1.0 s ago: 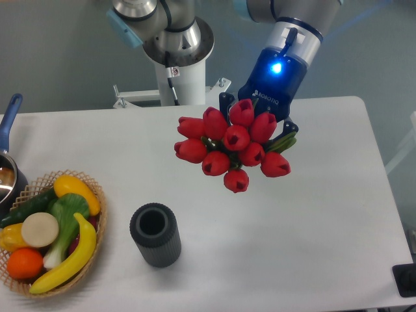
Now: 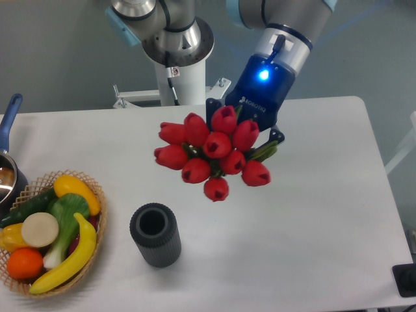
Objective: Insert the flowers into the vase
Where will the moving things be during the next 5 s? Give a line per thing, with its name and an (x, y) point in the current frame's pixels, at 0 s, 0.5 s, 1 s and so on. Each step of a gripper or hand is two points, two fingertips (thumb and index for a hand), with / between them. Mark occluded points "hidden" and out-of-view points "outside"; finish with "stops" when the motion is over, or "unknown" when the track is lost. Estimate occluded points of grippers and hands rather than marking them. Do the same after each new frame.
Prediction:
red tulip bouquet: (214, 152) (158, 164) (104, 177) (95, 193) (89, 203) (85, 209) (91, 214) (100, 219) (109, 226) (117, 234) (123, 230)
gripper: (224, 175)/(211, 168) (188, 194)/(176, 186) (130, 211)/(120, 200) (124, 222)/(114, 211) (117, 226)/(108, 215) (112, 230)/(103, 219) (113, 231)/(104, 220) (119, 235)/(110, 224) (126, 235)/(118, 224) (134, 243)/(126, 232) (138, 241)/(130, 230)

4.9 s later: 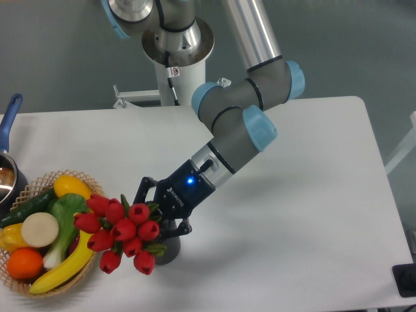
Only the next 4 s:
red tulip bouquet: (121, 232) (131, 224) (131, 218) (137, 218) (145, 220) (145, 220) (145, 220) (145, 215) (142, 197)
dark grey ribbed vase: (156, 235) (156, 235) (156, 235) (156, 235) (156, 235) (156, 235) (156, 235) (153, 232) (143, 219)
human hand: outside outside outside outside outside (144, 300)/(152, 294) (139, 288)/(176, 266) (133, 265)/(176, 242) (133, 240)/(170, 222)
gripper: (137, 242)/(129, 231) (144, 238)/(134, 227) (151, 240)/(133, 217) (159, 239)/(134, 206) (161, 238)/(135, 203) (183, 218)/(153, 189) (216, 193)/(182, 172) (278, 149)/(238, 137) (310, 103)/(279, 85)

